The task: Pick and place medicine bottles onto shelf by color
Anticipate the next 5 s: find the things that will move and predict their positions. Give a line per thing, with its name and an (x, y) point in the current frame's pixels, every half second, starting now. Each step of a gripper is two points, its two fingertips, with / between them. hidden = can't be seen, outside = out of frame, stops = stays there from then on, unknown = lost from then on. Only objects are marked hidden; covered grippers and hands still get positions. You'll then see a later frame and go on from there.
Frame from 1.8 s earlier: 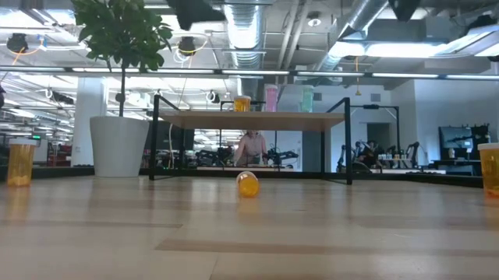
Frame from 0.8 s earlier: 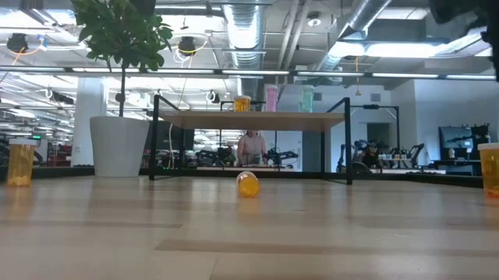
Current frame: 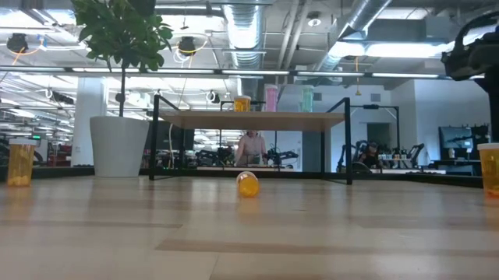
wide amber pill bottle: (494, 170) (497, 177) (497, 180) (497, 180) (481, 180) (458, 180) (434, 179) (420, 179) (425, 179) (421, 180) (389, 180)
robot's right gripper: outside outside outside outside/(495, 162) outside/(485, 184) (497, 186)/(454, 171) (462, 189)/(426, 176) (462, 189)/(425, 176) (427, 155)/(396, 146) (441, 167)/(399, 160) (460, 194)/(410, 183)

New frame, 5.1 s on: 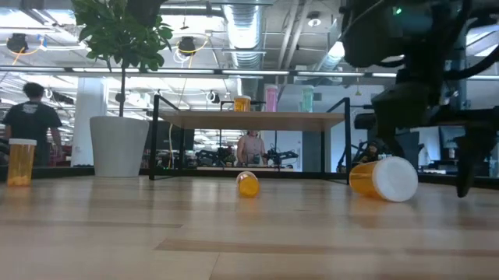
wide amber pill bottle: (384, 180) (402, 180) (404, 180) (405, 180) (394, 180) (396, 180) (387, 179) (346, 152) (305, 88) (270, 26) (269, 25)
robot's left gripper: outside outside outside outside outside outside outside outside outside (241, 7)/outside (271, 24)/outside
robot's right gripper: (464, 196)/(412, 185) (463, 190)/(413, 179) (434, 167)/(389, 156) (422, 166)/(373, 157) (426, 180)/(371, 172) (422, 199)/(369, 189) (412, 199)/(379, 191) (364, 182)/(339, 176) (291, 89)/(281, 97) (259, 41)/(257, 55) (259, 41)/(257, 55)

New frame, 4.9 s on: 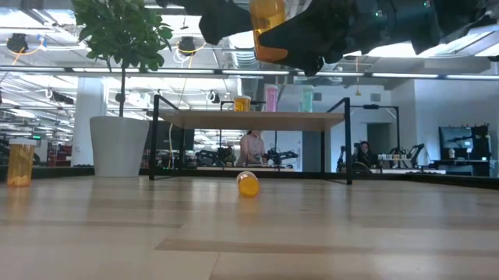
wide amber pill bottle: (269, 25) (269, 25) (269, 23) (259, 16) (248, 30) (242, 60) (235, 89) (239, 94) (241, 97) stops
robot's left gripper: (268, 23)/outside (274, 16)/outside (274, 12)/outside (269, 13)/outside (237, 1)/outside (228, 53)/(233, 48) (237, 81)/(243, 77) (240, 87)/(246, 82) (240, 88)/(247, 82) (237, 80)/(245, 72) (213, 15)/(214, 0)
robot's right gripper: (259, 41)/(257, 54) (259, 41)/(257, 55) (259, 41)/(257, 55) (258, 35)/(256, 54) (258, 42)/(256, 62) (258, 55)/(258, 72) (258, 62)/(258, 77) (258, 62)/(258, 77) (258, 62)/(258, 77) (258, 62)/(258, 77) (257, 53)/(260, 82)

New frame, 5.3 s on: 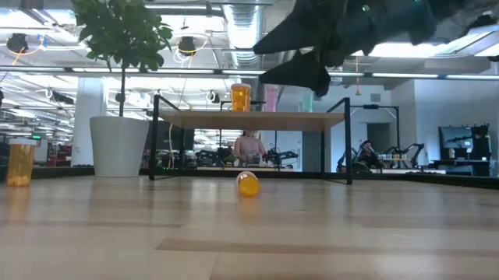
small amber pill bottle: (248, 184) (248, 184) (248, 184) (248, 184) (252, 184) (232, 110) (225, 61) (219, 13) (216, 16) stops
robot's left gripper: outside outside outside outside outside (159, 8)/outside (182, 27)/outside (205, 29)/outside (217, 30)/outside (229, 27)/outside (222, 32)/outside
robot's right gripper: (253, 51)/(260, 81) (252, 93)/(275, 119) (228, 158)/(264, 170) (233, 192)/(270, 197) (256, 191)/(270, 192) (235, 117)/(247, 121) (236, 72)/(245, 79) (223, 20)/(227, 33) (221, 24)/(225, 37) (223, 28)/(227, 41) (223, 29)/(227, 42)

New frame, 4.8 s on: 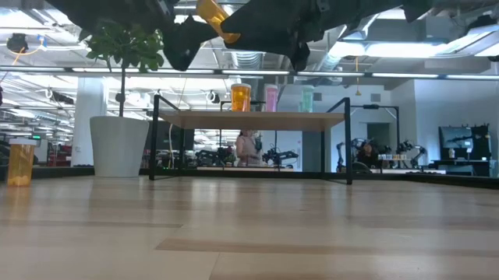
small amber pill bottle: (217, 19) (217, 19) (217, 19) (210, 28) (201, 38) (204, 61) (205, 92) (207, 102) stops
robot's left gripper: (222, 32)/outside (222, 33)/outside (221, 28)/(212, 3) (220, 23)/(214, 7) (205, 25)/(203, 12) (203, 51)/(207, 48) (202, 98)/(207, 97) (207, 105)/(211, 104) (206, 105)/(213, 103) (203, 100)/(213, 96) (192, 50)/(196, 41)
robot's right gripper: (223, 29)/(227, 42) (223, 29)/(227, 42) (223, 29)/(227, 42) (222, 31)/(227, 45) (226, 34)/(238, 63) (227, 39)/(239, 68) stops

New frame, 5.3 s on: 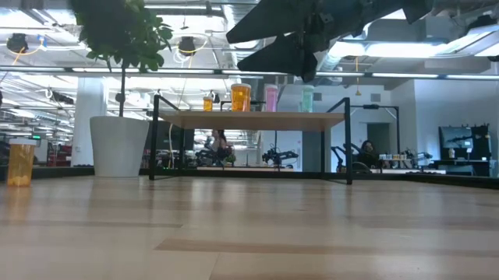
tall amber pill bottle: (21, 163) (21, 163) (21, 163) (21, 163) (21, 163) (50, 149) (120, 114) (191, 79) (205, 82) (206, 93) (206, 96)
robot's left gripper: (137, 51)/(136, 33) (38, 114)/(26, 105) (31, 132)/(20, 128) (31, 147)/(26, 153) (24, 150)/(21, 152) (37, 136)/(34, 136) (143, 47)/(143, 42) (197, 60)/(198, 59) (200, 87)/(201, 86) (204, 89)/(205, 88) (202, 93)/(202, 93)

